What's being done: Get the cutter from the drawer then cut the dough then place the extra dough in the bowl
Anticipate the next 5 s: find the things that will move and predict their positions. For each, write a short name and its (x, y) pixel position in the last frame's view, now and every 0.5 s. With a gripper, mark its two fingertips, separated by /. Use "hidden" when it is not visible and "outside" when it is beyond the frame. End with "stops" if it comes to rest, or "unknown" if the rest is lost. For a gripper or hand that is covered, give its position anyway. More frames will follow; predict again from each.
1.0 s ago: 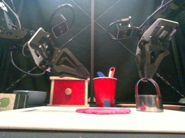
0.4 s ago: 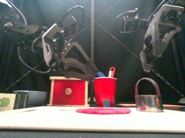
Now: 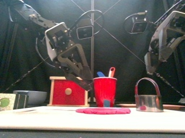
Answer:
pink dough ring: (103, 111) (103, 111) (103, 111) (103, 111) (103, 111) (103, 111) (103, 111) (103, 111) (105, 104) (119, 63) (85, 50)
robot's left gripper: (92, 84)/(91, 75) (96, 91)/(93, 86) (96, 96)/(97, 94) (99, 98)/(102, 96) (98, 103)/(101, 102) (98, 103)/(101, 102) (97, 103)/(100, 102) (97, 102)/(99, 102) (99, 101)/(100, 101) (114, 50)/(116, 43) (90, 37)/(89, 30)
robot's right gripper: (158, 57)/(148, 70) (156, 62)/(146, 73) (158, 65)/(148, 76) (161, 69)/(151, 79) (160, 69)/(151, 79) (161, 70)/(151, 80) (161, 70)/(152, 80) (162, 72)/(152, 81) (162, 72)/(152, 81) (162, 72)/(152, 82) (163, 73)/(153, 82)

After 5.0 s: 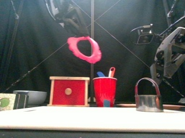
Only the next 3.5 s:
pink dough ring: (85, 50) (56, 50) (48, 64) (41, 79) hidden hidden hidden hidden
robot's left gripper: (90, 37)/(89, 30) (62, 40)/(61, 34) (47, 50)/(48, 46) (43, 65)/(44, 63) (38, 76)/(42, 72) (39, 76)/(43, 72) (56, 47)/(53, 41) (61, 45)/(56, 36)
robot's right gripper: (163, 73)/(153, 82) (162, 74)/(153, 83) (162, 78)/(153, 87) (163, 80)/(154, 88) (163, 80)/(155, 88) (163, 80)/(154, 88) (147, 66)/(140, 75) (128, 40)/(121, 50)

